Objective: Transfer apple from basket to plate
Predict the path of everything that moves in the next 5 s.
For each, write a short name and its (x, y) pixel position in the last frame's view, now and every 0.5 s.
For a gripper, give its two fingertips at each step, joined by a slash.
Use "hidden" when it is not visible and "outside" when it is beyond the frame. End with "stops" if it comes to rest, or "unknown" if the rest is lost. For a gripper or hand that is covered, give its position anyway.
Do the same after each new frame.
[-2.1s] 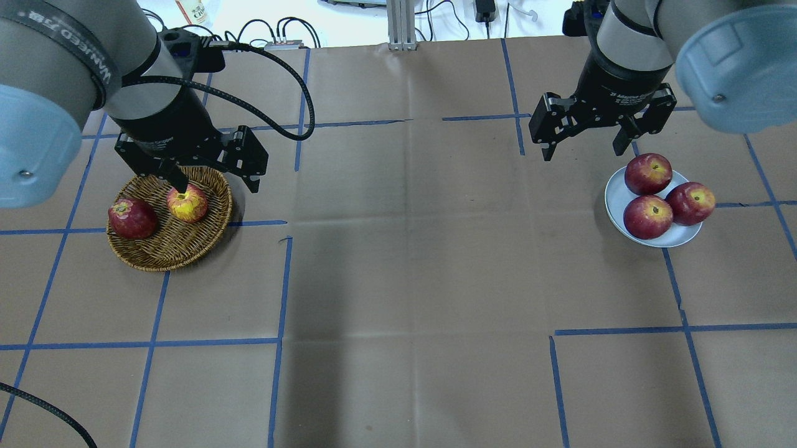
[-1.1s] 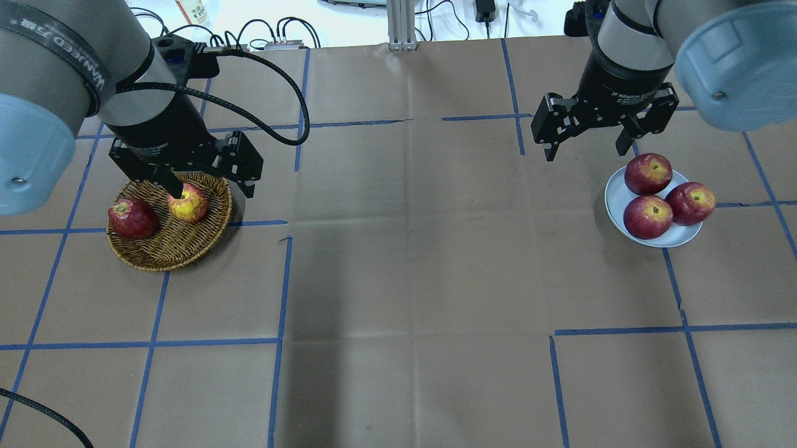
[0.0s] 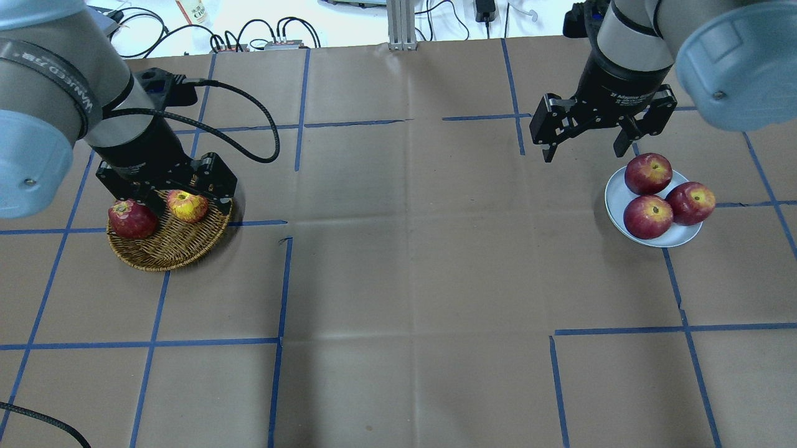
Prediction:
red-yellow apple: (188, 203) (188, 203) (188, 203) (187, 203) (186, 203) (186, 203) (197, 187) (233, 181) (312, 193) (352, 194) (391, 195)
robot's left gripper: (156, 213)/(212, 212) (145, 215)/(190, 220) (144, 186)/(187, 193) (158, 198)/(198, 204) (165, 200)/(203, 208) (172, 202)/(203, 208) (183, 184)/(208, 188) (251, 184)/(280, 185) (328, 196)/(357, 195) (379, 193)/(407, 193) (391, 193)/(419, 196)

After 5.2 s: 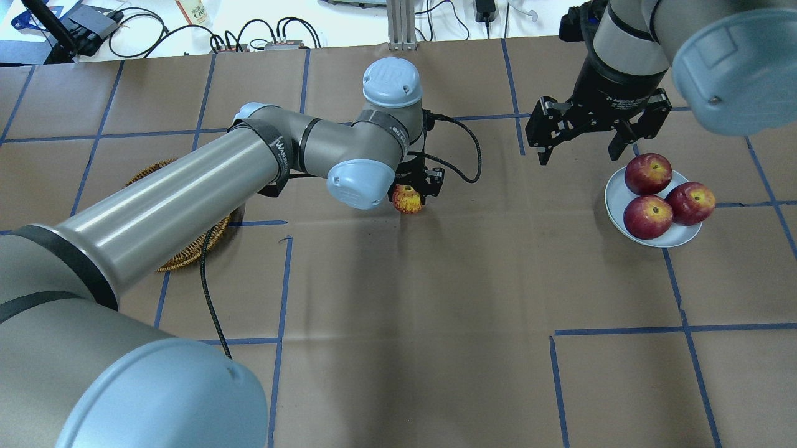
red-yellow apple: (408, 195) (411, 195) (413, 195) (413, 195) (413, 195) (413, 195) (413, 195) (413, 195) (414, 195) (415, 192) (504, 167)
robot's left gripper: (392, 194)/(420, 197) (389, 196)/(423, 199) (382, 176)/(427, 180) (320, 136)/(370, 138) (222, 119)/(276, 118) (195, 115)/(249, 115) stops
robot's right gripper: (545, 159)/(609, 155) (545, 159)/(609, 155) (544, 159)/(609, 155) (546, 155)/(610, 151) (525, 149)/(588, 147) (434, 136)/(489, 134) (391, 156)/(438, 156) (395, 178)/(439, 178) (395, 196)/(438, 195) (403, 194)/(429, 194) (426, 150)/(454, 150)

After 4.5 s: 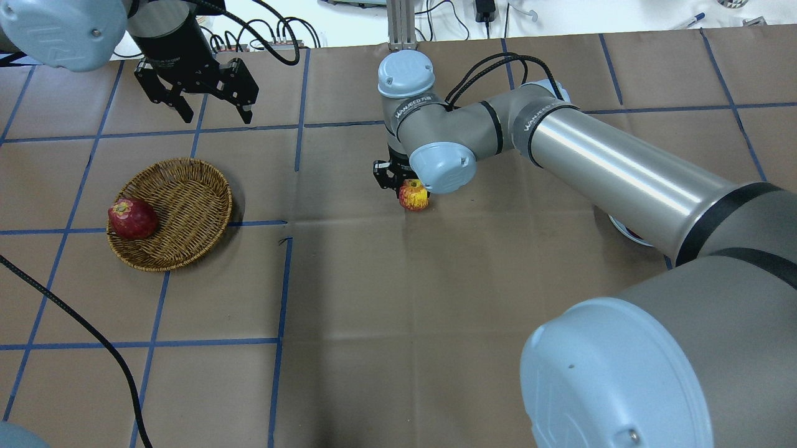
red-yellow apple: (415, 192) (511, 165) (607, 138) (674, 143) (695, 170) (691, 182) (689, 182) (686, 182) (682, 182) stops
robot's right gripper: (403, 192)/(429, 192) (430, 147)/(458, 146) (568, 121)/(599, 116) (672, 153)/(698, 146) (674, 183)/(699, 175) (672, 184)/(698, 176) (671, 186)/(696, 178) (667, 187)/(700, 176) (673, 172)/(718, 157) (671, 130)/(720, 113) (596, 129)/(655, 117)

